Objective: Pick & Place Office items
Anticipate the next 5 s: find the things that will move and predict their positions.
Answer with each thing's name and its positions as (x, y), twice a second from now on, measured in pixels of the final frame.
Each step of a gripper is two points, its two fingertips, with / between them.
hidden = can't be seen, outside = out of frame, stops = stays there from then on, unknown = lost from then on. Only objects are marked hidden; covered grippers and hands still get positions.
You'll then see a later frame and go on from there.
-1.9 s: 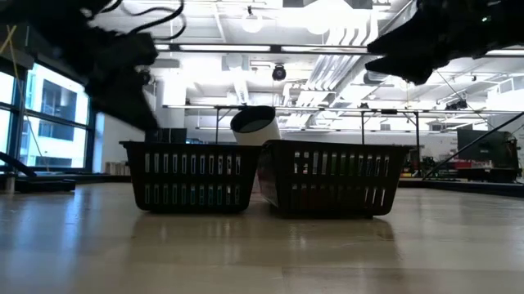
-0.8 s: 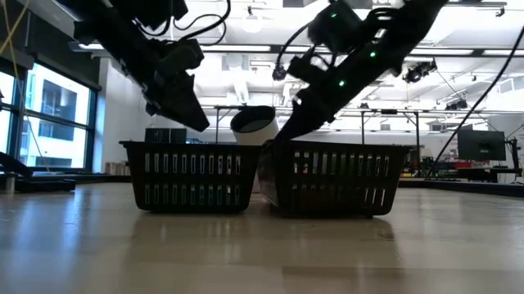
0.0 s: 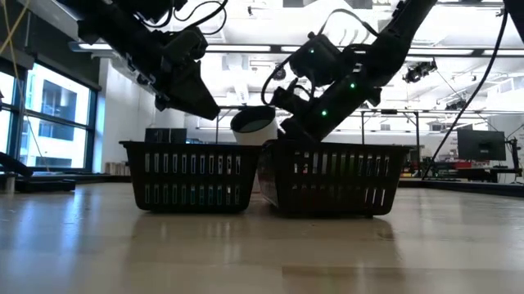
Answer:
pink rectangular stationery item: (257, 185) (257, 185) (257, 185) (257, 185) (257, 185) (259, 158) (272, 92) (291, 49) (293, 41) (288, 40) (275, 36)
robot's left gripper: (214, 117)/(218, 112) (216, 115)/(220, 110) (216, 114)/(220, 110) (216, 115)/(219, 110) (215, 116)/(219, 111) (215, 116)/(219, 111) (229, 100)/(233, 93) (266, 50)/(266, 36) (276, 40)/(276, 22) (276, 49)/(276, 20) (276, 46)/(276, 17)
robot's right gripper: (262, 168)/(268, 165) (257, 165)/(264, 162) (257, 188)/(265, 183) (249, 180)/(257, 176) (250, 178)/(254, 176) (254, 165)/(258, 160) (270, 77)/(274, 71) (293, 46)/(297, 38) (302, 34)/(306, 25) (290, 37)/(294, 29) (277, 33)/(281, 25)

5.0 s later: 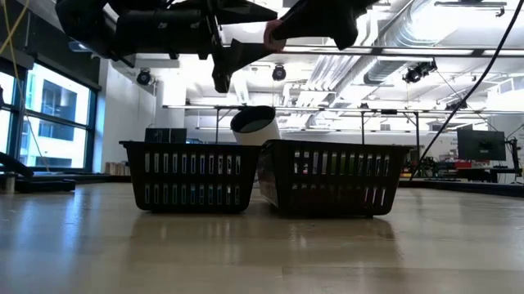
pink rectangular stationery item: (275, 36) (273, 38) (274, 39) (274, 38) (271, 20) (273, 28) (277, 23) (279, 17) (280, 14) (280, 13) (287, 11)
robot's left gripper: (276, 46)/(276, 17) (278, 55)/(279, 26) (280, 49)/(280, 32) (280, 49)/(279, 34) (278, 33)/(275, 20) (280, 36)/(280, 27) (283, 31)/(282, 22) (285, 25)/(284, 15) (286, 22)/(286, 12) (287, 22)/(286, 7) (284, 43)/(286, 27)
robot's right gripper: (277, 33)/(281, 25) (275, 32)/(279, 25) (275, 32)/(279, 24) (282, 18)/(291, 2) outside outside/(285, 17) outside/(279, 20) outside/(279, 19) (279, 4)/(279, 14) (279, 0)/(279, 10) outside/(283, 5)

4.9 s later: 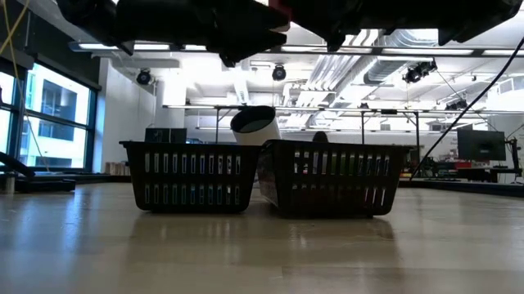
pink rectangular stationery item: (280, 12) (314, 7) (319, 75) (304, 111) (303, 136) (305, 139) (305, 144) (307, 166) stops
robot's left gripper: (285, 38)/(286, 21) (252, 35)/(249, 20) (219, 50)/(213, 32) (219, 52)/(213, 33) (219, 52)/(213, 33) (219, 52)/(213, 33) (219, 52)/(213, 33) (219, 52)/(213, 33) (219, 61)/(215, 44) (207, 107)/(216, 101) (221, 143)/(230, 142)
robot's right gripper: outside/(279, 8) outside/(310, 5) (317, 64)/(316, 72) (302, 99)/(301, 108) (300, 124)/(299, 131) (301, 127)/(300, 135) (301, 126)/(300, 135) (300, 116)/(298, 131) (304, 36)/(299, 53) (306, 83)/(312, 88) (309, 101)/(315, 103)

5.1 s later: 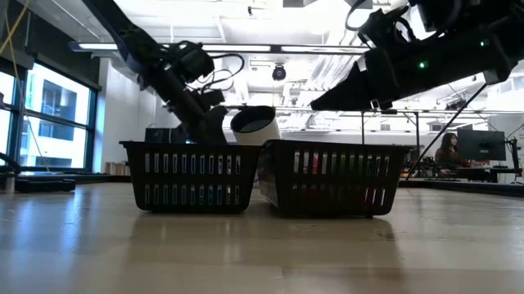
robot's left gripper: (218, 149)/(227, 149) (211, 155)/(221, 157) (207, 159)/(217, 162) (202, 167)/(212, 171) (197, 171)/(208, 175) (171, 169)/(180, 175) (159, 171)/(168, 178) (167, 135)/(178, 140) (177, 130)/(195, 121) (160, 155)/(182, 147) (168, 161)/(191, 153)
robot's right gripper: (311, 105)/(316, 106) (312, 108)/(317, 110) (311, 112)/(317, 113) (311, 111)/(317, 113) (311, 111)/(317, 113) (311, 111)/(316, 113) (309, 100)/(312, 104) (308, 90)/(311, 96) (307, 88)/(310, 95) stops

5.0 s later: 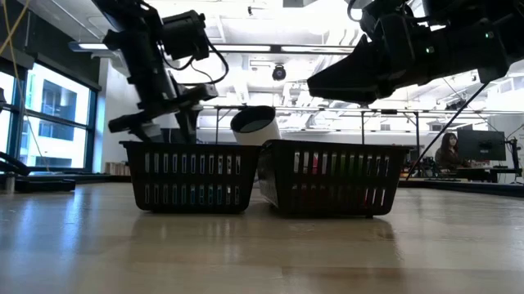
robot's left gripper: (168, 161)/(191, 153) (159, 163)/(186, 155) (157, 165)/(185, 158) (153, 149)/(182, 150) (154, 155)/(183, 158) (164, 168)/(193, 169) (152, 171)/(181, 175) (140, 186)/(169, 194) (144, 188)/(169, 194) (151, 183)/(173, 189) (150, 177)/(171, 184)
robot's right gripper: (307, 85)/(308, 92) (312, 85)/(310, 95) (344, 88)/(332, 100) (371, 129)/(351, 132) (383, 133)/(357, 135) (402, 140)/(369, 142) (413, 140)/(376, 142) (414, 141)/(376, 143) (415, 145)/(378, 146) (416, 153)/(379, 152) (412, 156)/(378, 154)

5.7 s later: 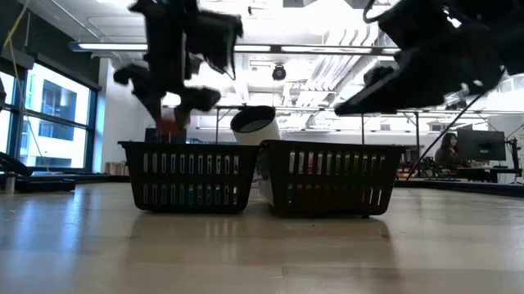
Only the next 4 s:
small red box: (171, 125) (178, 107) (205, 93) (254, 83) (263, 71) (259, 83) (265, 81) stops
robot's left gripper: (160, 123)/(178, 130) (154, 97)/(172, 100) (175, 104)/(191, 107) (243, 103)/(253, 97) (258, 77)/(264, 72) (249, 91)/(257, 93) (254, 83)/(261, 87) (256, 85)/(264, 93) (253, 83)/(261, 92)
robot's right gripper: (349, 115)/(336, 116) (322, 49)/(316, 67) (314, 48)/(306, 67) (315, 44)/(307, 64) (300, 58)/(304, 81) (263, 56)/(270, 80) (256, 51)/(264, 75) (256, 63)/(266, 86) (259, 71)/(264, 83)

